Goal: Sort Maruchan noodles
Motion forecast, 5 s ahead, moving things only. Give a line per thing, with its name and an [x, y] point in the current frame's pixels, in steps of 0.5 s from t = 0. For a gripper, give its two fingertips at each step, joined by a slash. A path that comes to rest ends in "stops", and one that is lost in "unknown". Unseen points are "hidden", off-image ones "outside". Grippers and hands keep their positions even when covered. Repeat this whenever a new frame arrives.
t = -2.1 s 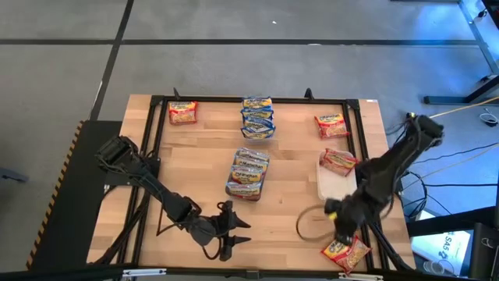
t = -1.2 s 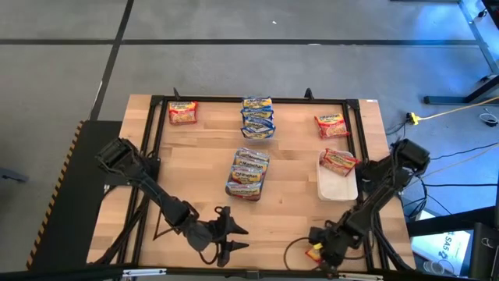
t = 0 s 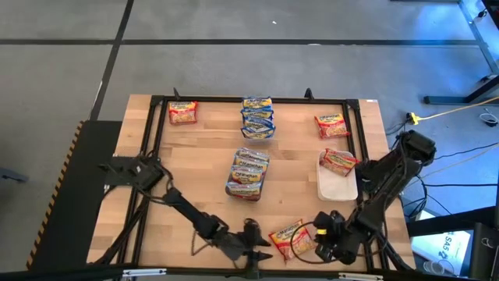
red Maruchan noodle packet: [292, 240] [291, 241] [290, 241] [288, 242] [287, 243] [284, 244] [279, 242] [272, 232] [272, 223] [268, 214] [267, 212]
robot's left gripper: [270, 247]/[271, 257] [275, 244]/[277, 254] [271, 240]/[273, 250] [271, 241]/[273, 251] [274, 242]/[275, 252] [272, 243]/[274, 254] [251, 251]/[251, 263] [251, 238]/[250, 249] [264, 224]/[262, 236] [266, 214]/[266, 226] [263, 212]/[263, 219]
robot's right gripper: [314, 239]/[315, 237] [309, 245]/[312, 236] [300, 244]/[303, 237] [288, 244]/[290, 237] [284, 246]/[286, 240] [283, 248]/[284, 242] [284, 248]/[284, 243] [277, 239]/[276, 232] [276, 229]/[275, 222] [269, 220]/[269, 212] [285, 228]/[281, 211]

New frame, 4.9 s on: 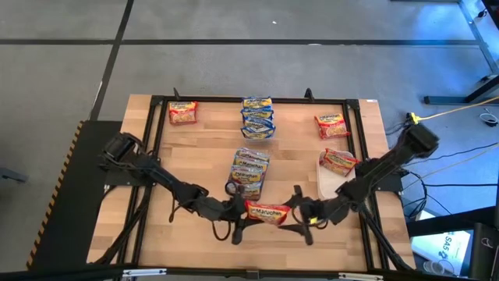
red Maruchan noodle packet: [267, 213] [268, 207] [264, 201] [264, 198] [288, 187] [310, 177] [321, 173] [332, 170] [339, 174] stops
robot's left gripper: [264, 215]/[264, 222] [263, 207]/[263, 214] [263, 201]/[264, 208] [263, 202]/[264, 208] [262, 201]/[263, 212] [256, 205]/[257, 216] stops
robot's right gripper: [276, 226]/[274, 211] [284, 208]/[282, 190] [268, 206]/[268, 189] [266, 206]/[266, 196] [269, 204]/[269, 199] [315, 177]/[315, 172] [336, 171]/[337, 167] [333, 174]/[334, 170] [331, 175]/[335, 166] [334, 173]/[337, 164] [314, 145]/[321, 139]

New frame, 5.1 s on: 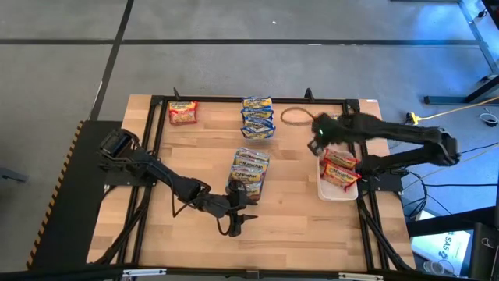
red Maruchan noodle packet: [331, 126] [325, 129] [318, 132] [310, 140] [296, 162] [289, 198] [284, 215] [278, 232] [274, 229] [269, 227] [270, 230]
robot's left gripper: [258, 205]/[258, 216] [258, 205]/[258, 216] [258, 205]/[258, 216] [258, 204]/[258, 215] [256, 211]/[255, 222] [247, 225]/[247, 237] [244, 244]/[245, 256] [268, 247]/[270, 258] [258, 236]/[261, 246] [254, 239]/[257, 250] [248, 221]/[253, 230]
robot's right gripper: [317, 139]/[323, 134] [327, 119]/[327, 118] [325, 121]/[326, 121] [306, 132]/[306, 132] [293, 157]/[294, 156] [289, 190]/[289, 190] [275, 229]/[275, 229] [293, 219]/[293, 218] [293, 243]/[293, 243] [288, 220]/[289, 216] [284, 238]/[286, 230]

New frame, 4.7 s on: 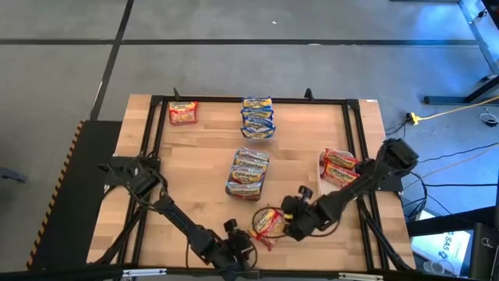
red Maruchan noodle packet: [268, 228] [271, 231] [272, 233] [272, 233] [273, 234] [274, 236] [277, 240] [299, 226] [329, 192] [339, 177] [339, 177]
robot's left gripper: [251, 238]/[255, 249] [250, 218]/[255, 227] [255, 240]/[258, 251] [256, 240]/[259, 251] [258, 236]/[261, 247] [260, 233]/[263, 243] [260, 234]/[263, 244] [244, 246]/[245, 258] [246, 247]/[246, 260] stops
robot's right gripper: [285, 212]/[287, 206] [289, 248]/[290, 241] [284, 219]/[288, 206] [274, 224]/[276, 213] [275, 230]/[277, 219] [272, 237]/[273, 228] [269, 240]/[269, 236] [289, 238]/[288, 234] [332, 189]/[333, 185] [338, 181]/[339, 176] [335, 189]/[335, 185]

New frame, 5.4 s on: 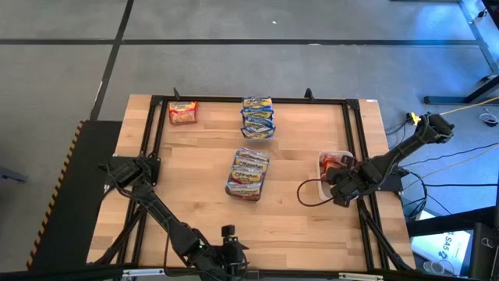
robot's left gripper: [249, 250]/[249, 262] [249, 249]/[250, 262] [249, 250]/[249, 262] [249, 250]/[250, 263] [249, 250]/[250, 262] [250, 248]/[251, 261] [250, 248]/[251, 261] [250, 248]/[251, 261] [250, 248]/[251, 261] [251, 247]/[252, 259] [240, 232]/[241, 244]
robot's right gripper: [333, 185]/[335, 179] [335, 182]/[337, 173] [334, 178]/[336, 172] [334, 182]/[335, 176] [334, 173]/[338, 164] [328, 186]/[331, 177] [329, 189]/[332, 180] [335, 169]/[340, 160] [335, 162]/[341, 154] [334, 166]/[339, 157] [309, 188]/[313, 178]

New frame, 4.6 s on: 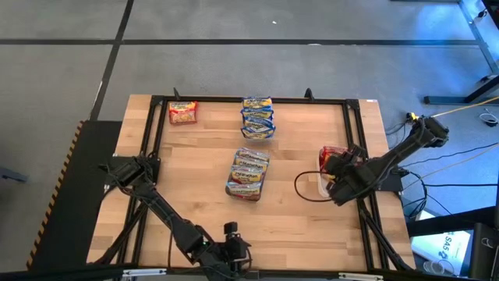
red Maruchan noodle packet: [182, 112] [182, 112] [182, 112] [182, 112] [183, 112] [185, 129] [196, 158] [202, 193] [208, 222] [219, 227] [229, 232]
robot's left gripper: [251, 247]/[252, 259] [233, 220]/[235, 232] [202, 146]/[209, 155] [184, 115]/[192, 119] [183, 110]/[183, 110] [184, 127]/[185, 127] [195, 155]/[195, 156] [192, 190]/[193, 191] [204, 227]/[204, 227] [229, 243]/[229, 244] [238, 242]/[238, 243]
robot's right gripper: [332, 167]/[338, 158] [302, 193]/[306, 183] [292, 198]/[294, 187] [292, 196]/[295, 185] [292, 194]/[295, 183] [292, 193]/[295, 182] [292, 195]/[295, 184] [292, 196]/[295, 185] [293, 206]/[294, 195] [286, 224]/[285, 213] [267, 249]/[267, 237]

